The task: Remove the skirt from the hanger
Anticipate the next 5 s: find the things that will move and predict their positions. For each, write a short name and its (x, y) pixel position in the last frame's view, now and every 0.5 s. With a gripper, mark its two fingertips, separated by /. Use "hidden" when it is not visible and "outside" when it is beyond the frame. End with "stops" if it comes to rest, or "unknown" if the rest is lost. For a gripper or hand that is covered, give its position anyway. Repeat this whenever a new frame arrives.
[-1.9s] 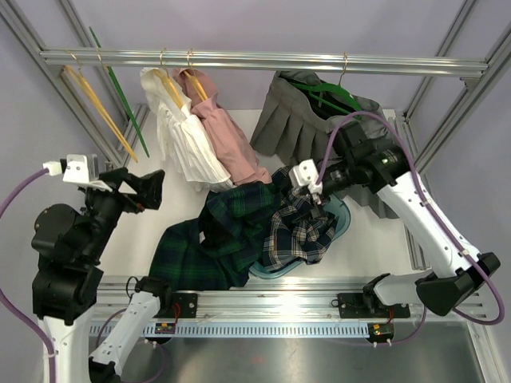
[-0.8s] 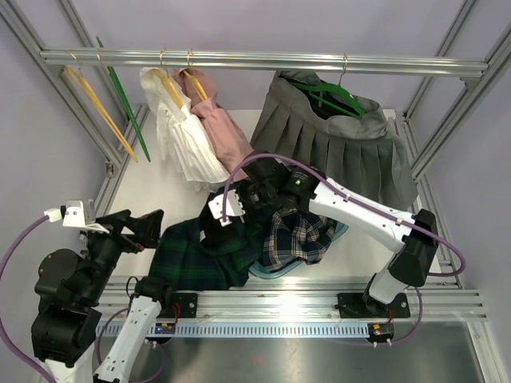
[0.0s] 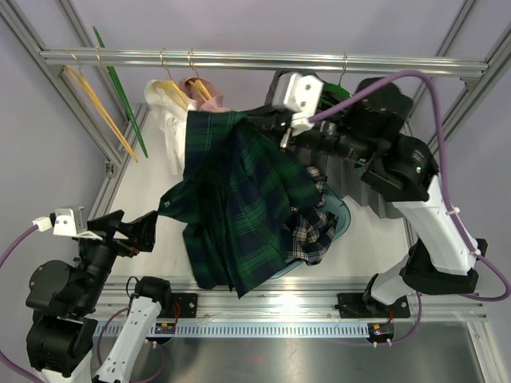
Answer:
green plaid skirt: (236, 199) (297, 160) (307, 160) (303, 182) (298, 205) (297, 212) stops
white ruffled skirt: (182, 137) (182, 134) (190, 146) (190, 146) (190, 146) (190, 146) (190, 146) (190, 146) (187, 146) stops
robot's left gripper: (124, 210)/(155, 210) (122, 205)/(155, 205) (120, 198)/(153, 199) (120, 198)/(153, 199) (122, 198)/(154, 199) (125, 197)/(157, 198) (128, 199)/(158, 199) (144, 182)/(171, 173) (152, 129)/(181, 114) (164, 110)/(184, 99) (177, 109)/(180, 108)
robot's right gripper: (237, 113)/(237, 113) (324, 60)/(324, 60) (310, 92)/(310, 92) (287, 161)/(287, 161) (269, 237)/(269, 237) (266, 256)/(266, 256) (267, 251)/(259, 226) (269, 220)/(268, 189) (270, 199)/(278, 173) (282, 192)/(292, 167) (283, 192)/(294, 167)

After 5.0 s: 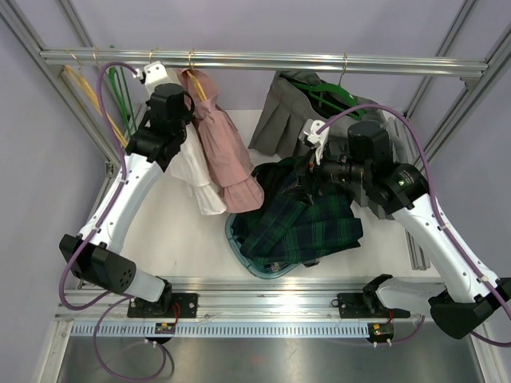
white ruffled skirt: (185, 148) (182, 151) (179, 160) (182, 156) (182, 152) (179, 152) (176, 152) (175, 150) (177, 148) (178, 147) (177, 152)
robot's left gripper: (177, 108)/(179, 107) (174, 110)/(175, 110) (171, 118)/(172, 118) (176, 112)/(177, 111) (173, 108)/(174, 108) (173, 108)/(174, 108) (163, 99)/(167, 97) (153, 88)/(163, 84) (167, 103)/(168, 103) (164, 102)/(164, 102) (162, 103)/(163, 103)
robot's right gripper: (283, 192)/(294, 167) (285, 191)/(296, 167) (286, 191)/(297, 167) (288, 193)/(299, 169) (289, 193)/(301, 169) (290, 192)/(301, 169) (291, 194)/(303, 170) (295, 194)/(307, 170) stops

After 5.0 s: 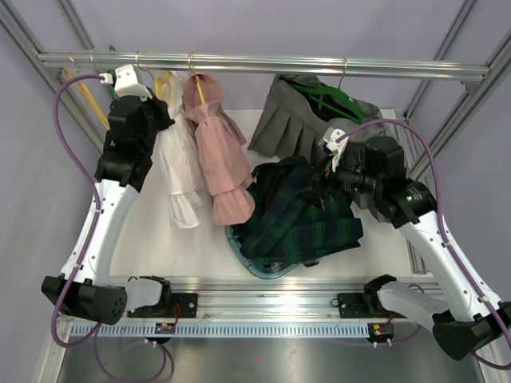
white ruffled skirt: (176, 152) (179, 155) (170, 155) (177, 151) (177, 148) (171, 147) (164, 146) (160, 145) (156, 180) (150, 200) (158, 207)
yellow hanger: (163, 94) (163, 97) (158, 97) (171, 93) (174, 91) (167, 90) (155, 86) (149, 83) (149, 118) (147, 152) (157, 170)
robot's left gripper: (162, 103)/(163, 103) (162, 103)/(163, 103) (156, 103)/(156, 103) (171, 100)/(172, 100) (171, 98)/(172, 98) (163, 99)/(164, 99) (150, 100)/(151, 100) (147, 90)/(148, 90) (145, 128)/(146, 128) (143, 171)/(143, 172) (143, 187)/(143, 188)
robot's right gripper: (297, 194)/(309, 172) (298, 193)/(311, 171) (297, 193)/(311, 170) (299, 193)/(312, 172) (299, 194)/(313, 173) (300, 193)/(313, 172) (300, 194)/(313, 173) (300, 195)/(314, 174) (302, 221)/(304, 193) (287, 219)/(282, 193) (243, 174)/(248, 152)

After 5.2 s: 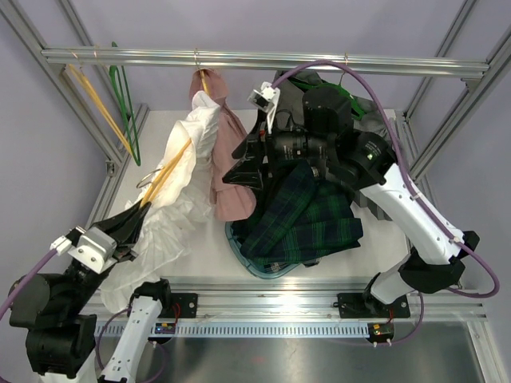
white ruffled skirt: (162, 210) (182, 223) (179, 226) (182, 230) (189, 231) (188, 243) (196, 235) (200, 230) (204, 228) (209, 226) (205, 230)
yellow hanger: (163, 178) (184, 187) (190, 187) (201, 186) (214, 188) (213, 202) (210, 188) (211, 184) (211, 183) (211, 184) (206, 186)
robot's left gripper: (149, 199)/(149, 200) (171, 203)/(172, 203) (175, 205)/(175, 205) (176, 210)/(177, 211) (181, 213)/(182, 214) (173, 229)/(173, 230) (176, 214)/(176, 214) (179, 209)/(179, 209) (179, 209)/(179, 209) (171, 219)/(171, 219) (165, 209)/(165, 209)
robot's right gripper: (223, 177)/(232, 154) (207, 163)/(226, 148) (218, 161)/(231, 153) (239, 148)/(239, 148) (274, 147)/(274, 147) (309, 133)/(309, 133) (292, 169)/(296, 151) (275, 187)/(278, 163) (267, 173)/(267, 173) (291, 166)/(291, 166) (277, 188)/(277, 188)

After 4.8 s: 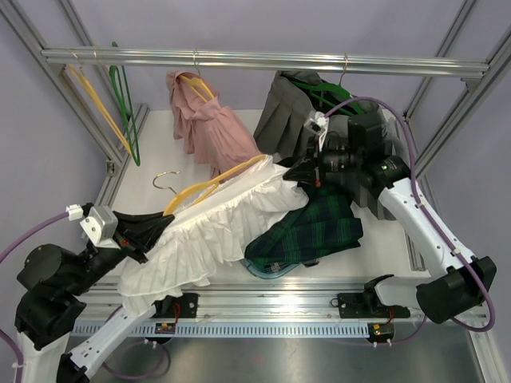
white ruffled skirt: (208, 228) (200, 233) (196, 236) (200, 236) (196, 234) (196, 237) (203, 239) (214, 241) (221, 238) (228, 238) (229, 237)
yellow hanger: (208, 187) (202, 184) (196, 176) (200, 157) (219, 162) (235, 184) (241, 194) (262, 189) (274, 183) stops
robot's left gripper: (171, 213)/(172, 213) (162, 203)/(163, 204) (149, 201)/(149, 201) (174, 187)/(175, 188) (185, 185)/(186, 186) (202, 199)/(202, 200) (212, 204)/(213, 204) (200, 193)/(213, 213) (189, 187)/(213, 207) (205, 198)/(223, 198) (201, 203)/(201, 203)
robot's right gripper: (284, 176)/(284, 176) (278, 186)/(278, 186) (279, 198)/(279, 198) (278, 198)/(278, 198) (275, 186)/(275, 169) (292, 193)/(283, 162) (269, 205)/(259, 183) (270, 191)/(270, 191) (284, 175)/(284, 175) (286, 180)/(286, 180) (291, 177)/(291, 177)

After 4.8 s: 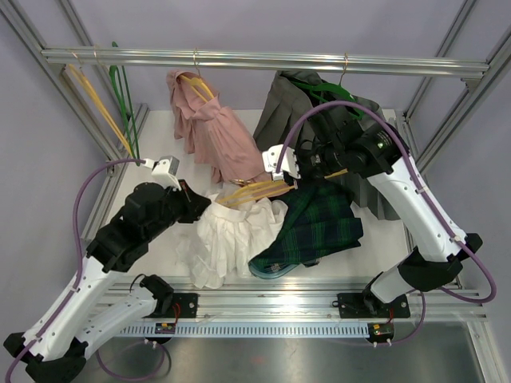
white ruffled skirt: (230, 238) (227, 236) (219, 238) stops
yellow hanger: (276, 186) (269, 176) (263, 181) (256, 196) (252, 203) (240, 194) (198, 178) (148, 166) (142, 149) (145, 125) (153, 115)
robot's left gripper: (209, 200)/(209, 200) (189, 210)/(189, 210) (175, 204)/(202, 220) (203, 199)/(218, 234) (222, 215)/(222, 215) (206, 214)/(207, 215) (163, 212)/(163, 213) (130, 208)/(130, 208) (148, 175)/(149, 175) (148, 147)/(149, 147) (162, 136)/(163, 136)
robot's right gripper: (287, 181)/(287, 181) (307, 167)/(307, 167) (310, 170)/(310, 170) (296, 188)/(296, 188) (288, 188)/(288, 188) (299, 200)/(293, 167) (322, 159)/(335, 123) (315, 170)/(326, 137) (308, 188)/(314, 155) (308, 194)/(313, 161) (308, 197)/(312, 165)

